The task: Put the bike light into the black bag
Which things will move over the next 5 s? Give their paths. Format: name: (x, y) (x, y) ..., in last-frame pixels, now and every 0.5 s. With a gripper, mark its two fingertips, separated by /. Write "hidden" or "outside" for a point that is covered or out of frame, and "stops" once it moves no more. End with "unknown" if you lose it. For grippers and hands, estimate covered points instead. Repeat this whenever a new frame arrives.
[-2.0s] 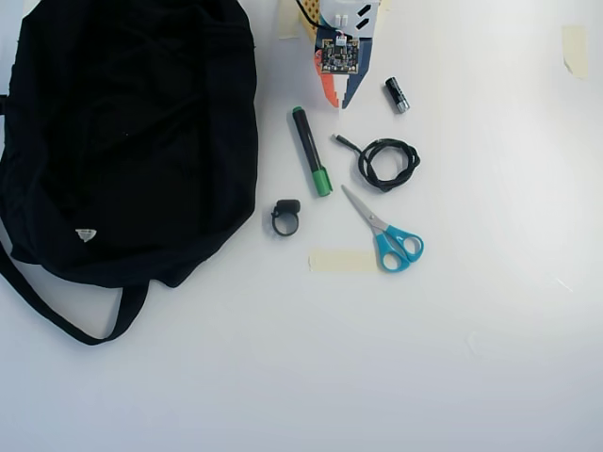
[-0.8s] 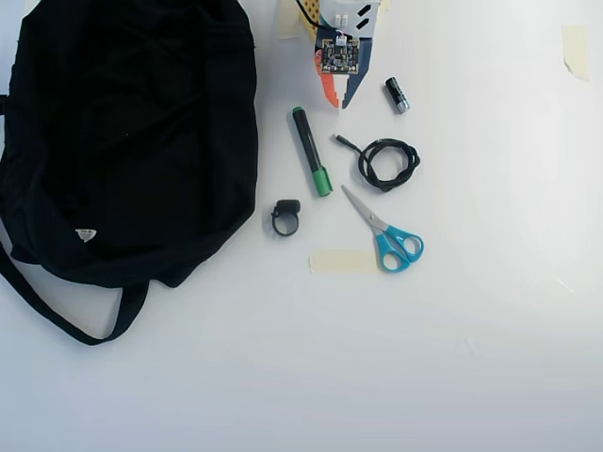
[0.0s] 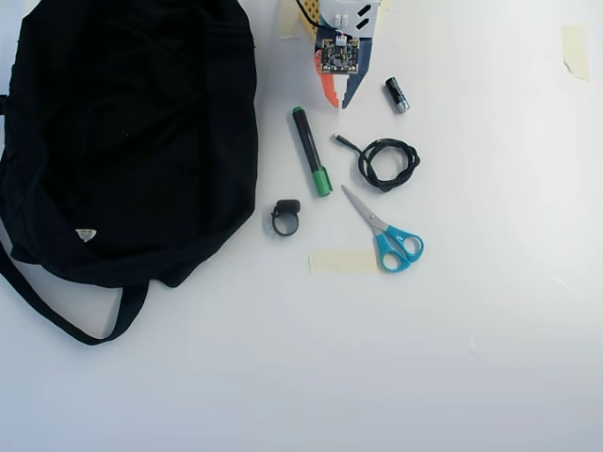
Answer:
gripper: (335, 107)/(335, 108) (336, 113)/(336, 113) (362, 128)/(362, 128) (390, 145)/(391, 145) (392, 199)/(393, 199) (387, 253)/(388, 253) (370, 255)/(370, 255) (369, 257)/(369, 257) (353, 215)/(353, 215) (345, 166)/(345, 166) (334, 154)/(335, 154)

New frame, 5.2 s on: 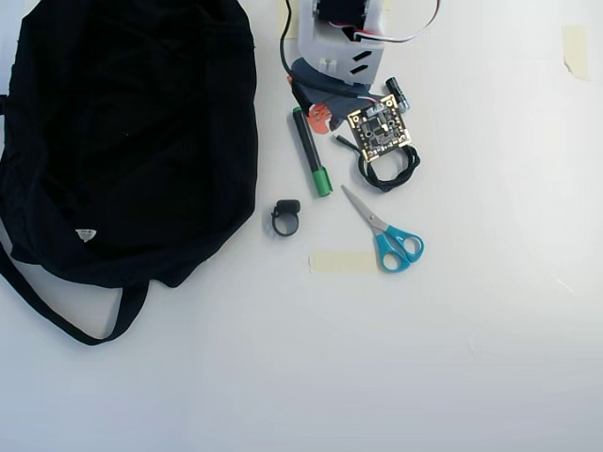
black bike light with ring strap: (285, 217) (285, 217) (285, 217) (285, 217) (285, 217) (285, 217) (288, 216) (290, 216) (291, 215) (291, 208) (289, 194)
gripper: (320, 154)/(320, 154) (294, 183)/(295, 183) (291, 205)/(293, 206) (286, 214)/(296, 217) (286, 222)/(296, 225) (291, 223)/(301, 226) (295, 224)/(305, 226) (296, 223)/(305, 226) (296, 223)/(303, 225) (296, 223)/(303, 225) (300, 209)/(307, 212)

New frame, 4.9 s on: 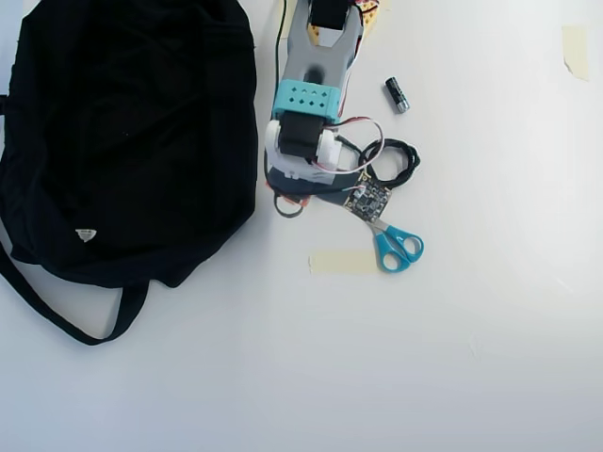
black bike light with ring strap: (291, 196) (283, 186) (269, 157) (207, 106) hidden hidden hidden (141, 107) stops
gripper: (301, 208)/(308, 211) (297, 204)/(305, 208) (283, 183)/(290, 188) (208, 144)/(212, 151) (104, 71)/(102, 77) (110, 69)/(103, 80) (309, 176)/(309, 176) (379, 97)/(380, 97) (368, 113)/(368, 113) (357, 112)/(358, 112) (356, 108)/(356, 108)

